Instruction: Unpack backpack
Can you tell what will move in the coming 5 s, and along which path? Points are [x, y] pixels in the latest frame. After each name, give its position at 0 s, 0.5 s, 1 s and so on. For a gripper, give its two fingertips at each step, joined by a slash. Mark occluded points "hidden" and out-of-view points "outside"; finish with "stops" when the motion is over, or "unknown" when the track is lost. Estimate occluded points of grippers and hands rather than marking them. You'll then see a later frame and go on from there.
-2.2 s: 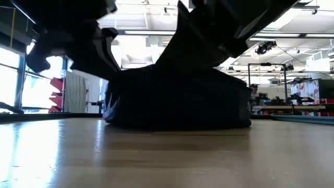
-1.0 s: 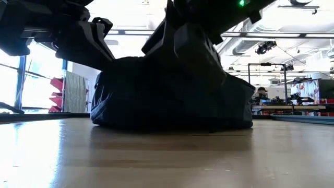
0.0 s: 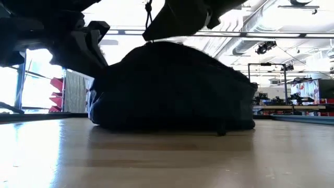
dark zippered Outdoor Products bag: [171, 92] [170, 99] [155, 99] [148, 100] [147, 100] [143, 100] [134, 101] [129, 100] stops
robot's left gripper: [111, 77]/[111, 77] [89, 90]/[89, 90] [79, 83]/[78, 84] [108, 35]/[103, 38] [163, 66]/[160, 77] [142, 78]/[142, 78] [106, 90]/[106, 90] [93, 58]/[89, 63] [99, 7]/[92, 9] [136, 55]/[133, 62] [153, 58]/[150, 66]
robot's right gripper: [146, 34]/[146, 34] [166, 58]/[166, 58] [175, 65]/[175, 65] [171, 63]/[171, 63] [165, 57]/[165, 57] [178, 72]/[178, 72] [205, 79]/[205, 79] [182, 56]/[182, 56] [166, 73]/[174, 72] [162, 91]/[169, 89] [161, 76]/[161, 76]

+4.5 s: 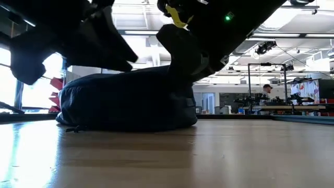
dark zippered Outdoor Products bag: [128, 100] [129, 100] [130, 100] [130, 99] [136, 96] [155, 95] [159, 96] [153, 95] [125, 93] [112, 88] [120, 90]
robot's left gripper: [136, 55]/[133, 62] [153, 58]/[150, 66] [149, 70]/[148, 71] [115, 77]/[115, 77] [98, 70]/[97, 71] [98, 25]/[90, 30] [151, 46]/[143, 59] [139, 51]/[138, 52] [60, 58]/[60, 58] [18, 19]/[18, 19] [23, 25]/[21, 25]
robot's right gripper: [162, 91]/[169, 89] [161, 76]/[161, 76] [162, 74]/[162, 74] [206, 88]/[206, 88] [203, 84]/[203, 84] [144, 55]/[144, 55] [138, 44]/[138, 44] [171, 69]/[171, 69] [246, 97]/[246, 97] [260, 83]/[260, 83] [280, 68]/[282, 66]

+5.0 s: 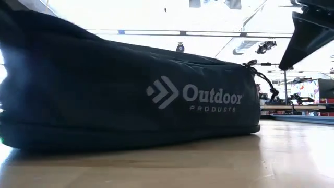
dark zippered Outdoor Products bag: [120, 90] [123, 91] [126, 93] [143, 97] [167, 99] [176, 101] [176, 102] [173, 103] stops
robot's left gripper: [23, 25]/[21, 25] outside [31, 68]/[22, 71] [53, 52]/[46, 55] [91, 84]/[90, 89] [100, 75]/[100, 78] [105, 68]/[105, 68] [112, 96]/[112, 96] [99, 63]/[99, 63] [110, 56]/[111, 56] [132, 91]/[132, 91]
robot's right gripper: [280, 68]/[282, 66] [242, 44]/[246, 43] [170, 70]/[176, 69] [213, 82]/[218, 82] [210, 93]/[217, 89] [218, 90]/[224, 84] [223, 65]/[229, 62] [222, 93]/[229, 89] [221, 74]/[228, 71] [231, 63]/[237, 59] [214, 101]/[221, 99]

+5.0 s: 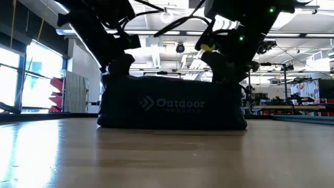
dark zippered Outdoor Products bag: [171, 103] [176, 102] [180, 101] [184, 101] stops
robot's left gripper: [132, 91]/[132, 91] [140, 83]/[140, 83] [130, 88]/[130, 88] outside outside outside [71, 34]/[71, 34] [71, 39]/[71, 39] [73, 29]/[73, 29] stops
robot's right gripper: [214, 101]/[221, 99] [228, 88]/[234, 86] [230, 88]/[235, 86] [258, 17]/[259, 19] [256, 16]/[255, 23] [256, 17]/[255, 18] [252, 59]/[252, 59] [257, 72]/[257, 73] [262, 37]/[262, 38] [260, 42]/[260, 42] [258, 47]/[257, 47]

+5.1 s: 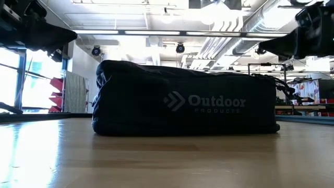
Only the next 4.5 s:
robot's left gripper: [74, 32]/[74, 32] [74, 32]/[74, 32] [74, 32]/[74, 32] [74, 32]/[74, 32] [82, 41]/[82, 41] stops
robot's right gripper: [258, 46]/[258, 46] [270, 39]/[270, 40] stops

